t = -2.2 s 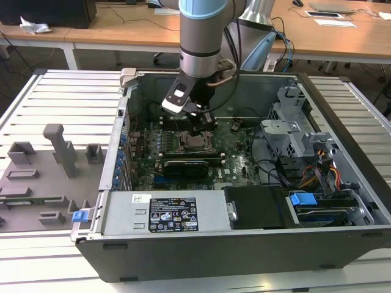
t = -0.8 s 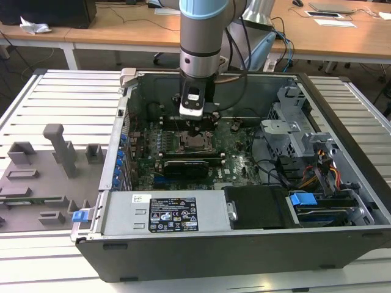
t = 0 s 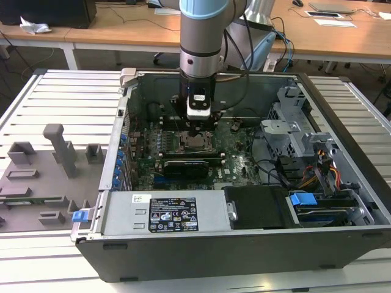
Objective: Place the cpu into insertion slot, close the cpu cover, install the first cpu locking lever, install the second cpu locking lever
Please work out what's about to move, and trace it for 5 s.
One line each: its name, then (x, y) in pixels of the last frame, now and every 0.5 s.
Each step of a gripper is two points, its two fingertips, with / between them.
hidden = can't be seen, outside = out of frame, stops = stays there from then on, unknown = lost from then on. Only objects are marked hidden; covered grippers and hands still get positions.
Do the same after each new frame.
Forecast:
gripper: (195, 135)/(194, 135) (194, 135)/(194, 135) (194, 135)/(194, 135) (194, 136)/(194, 136) (194, 136)/(194, 136) (194, 136)/(194, 136) (194, 137)/(193, 137) (193, 138)/(192, 138) (190, 140)/(190, 140) (189, 141)/(189, 141) (187, 142)/(186, 142)

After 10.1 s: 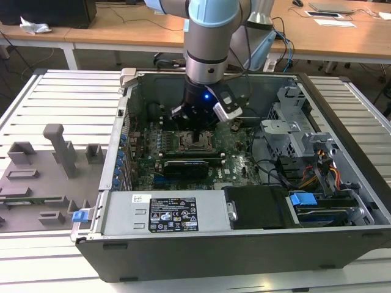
gripper: (196, 140)/(196, 140) (197, 139)/(197, 139) (197, 134)/(197, 134) (198, 131)/(198, 131) (198, 131)/(198, 131) (198, 131)/(198, 131) (198, 130)/(198, 130) (194, 130)/(193, 130) (186, 130)/(185, 130) (180, 130)/(179, 130) (176, 130)/(175, 130)

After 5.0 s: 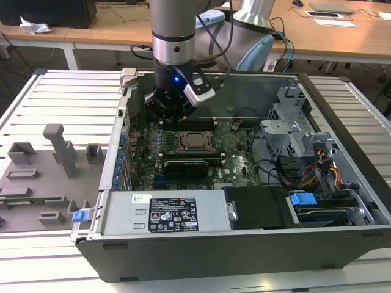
second metal CPU locking lever: (176, 123) (176, 123) (176, 123) (176, 123) (176, 123) (176, 123) (178, 123) (183, 124) (192, 126) stops
gripper: (176, 130)/(175, 130) (173, 129)/(172, 129) (172, 126)/(172, 126) (169, 124)/(169, 124) (168, 120)/(168, 120) (168, 117)/(168, 117) (171, 117)/(171, 117) (178, 117)/(178, 117) (186, 117)/(185, 117) (193, 117)/(193, 117) (197, 117)/(197, 117)

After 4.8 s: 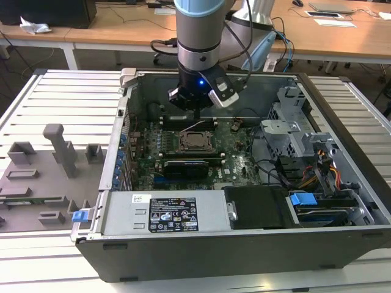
gripper: (197, 118)/(197, 118) (197, 118)/(196, 118) (197, 121)/(197, 121) (198, 123)/(198, 123) (198, 124)/(198, 124) (198, 123)/(198, 123) (198, 123)/(198, 123) (199, 123)/(198, 123) (199, 125)/(199, 125) stops

